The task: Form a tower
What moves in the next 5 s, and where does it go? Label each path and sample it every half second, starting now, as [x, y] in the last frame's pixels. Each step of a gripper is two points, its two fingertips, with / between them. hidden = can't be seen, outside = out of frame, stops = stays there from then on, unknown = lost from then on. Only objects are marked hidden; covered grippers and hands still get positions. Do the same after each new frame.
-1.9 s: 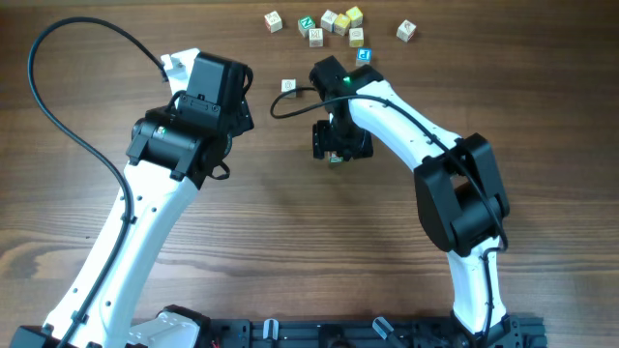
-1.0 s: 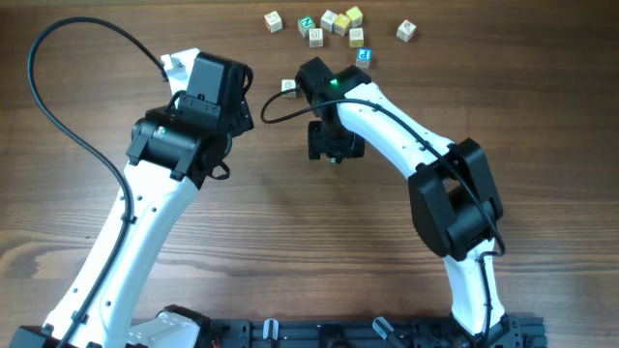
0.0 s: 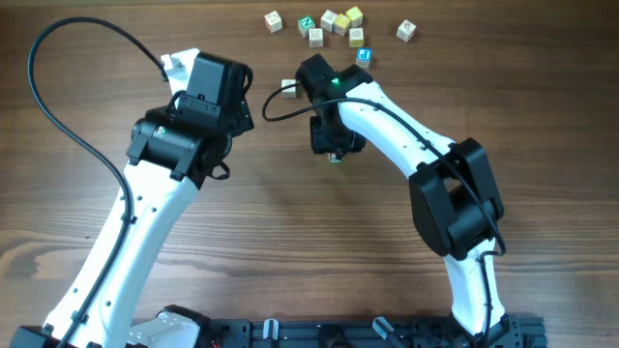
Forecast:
robot's right gripper: [325, 149]/[346, 148] [327, 149]/[345, 148] [324, 148]/[348, 147] [311, 136]/[354, 137] [369, 80]/[421, 89] [360, 40]/[410, 42] [347, 27]/[387, 32] [359, 59]/[375, 60] [370, 60]/[381, 62] [421, 52]/[438, 54] [343, 118]/[357, 119]

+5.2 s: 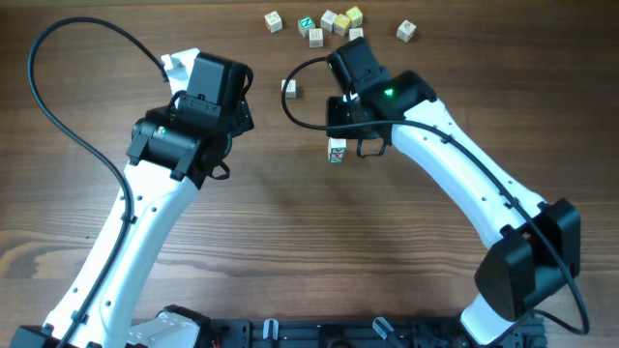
robot's right gripper: [336, 124]/[349, 124] [331, 137]/[345, 137] [333, 140]/[346, 140] [332, 140]/[348, 139] [333, 139]/[347, 138] [331, 139]/[349, 138] [323, 137]/[353, 135] [327, 143]/[349, 141] [322, 144]/[355, 141] [322, 139]/[354, 138] [324, 144]/[346, 143]

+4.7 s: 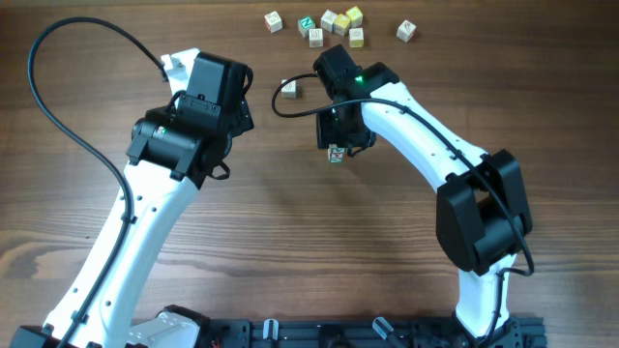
robot's right gripper: [325, 143]/[351, 142] [323, 143]/[346, 142] [311, 134]/[356, 132] [419, 97]/[419, 97] [400, 113]/[400, 113] [367, 132]/[367, 132] [359, 143]/[359, 143] [354, 142]/[354, 142] [351, 143]/[351, 143] [354, 132]/[354, 132] [351, 132]/[352, 133]

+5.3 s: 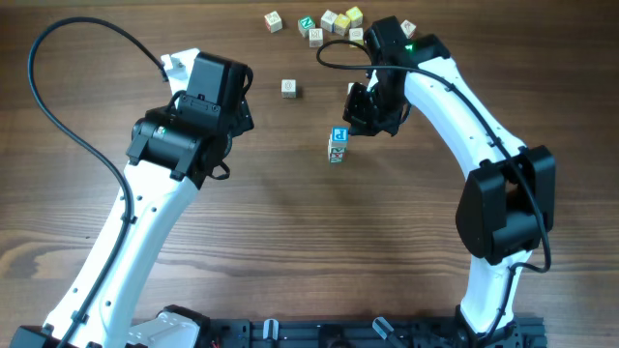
robot's right gripper: [351, 132]/[351, 132] [351, 130]/[351, 130] [351, 130]/[351, 130] [360, 126]/[361, 126] [371, 61]/[412, 72] [373, 139]/[373, 139] [358, 139]/[359, 139] [359, 147]/[359, 147] [353, 145]/[354, 145] stops

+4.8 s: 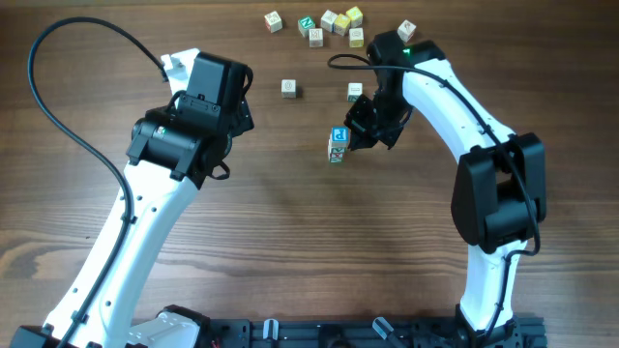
robot's right gripper: [351, 147]/[352, 148] [349, 147]/[350, 147] [352, 137]/[352, 137] [349, 134]/[349, 134] [355, 137]/[355, 138] [352, 138]/[352, 138] [349, 135]/[349, 135] [353, 135]/[354, 136] [359, 146]/[359, 146] [362, 42]/[393, 52] [347, 80]/[375, 83]

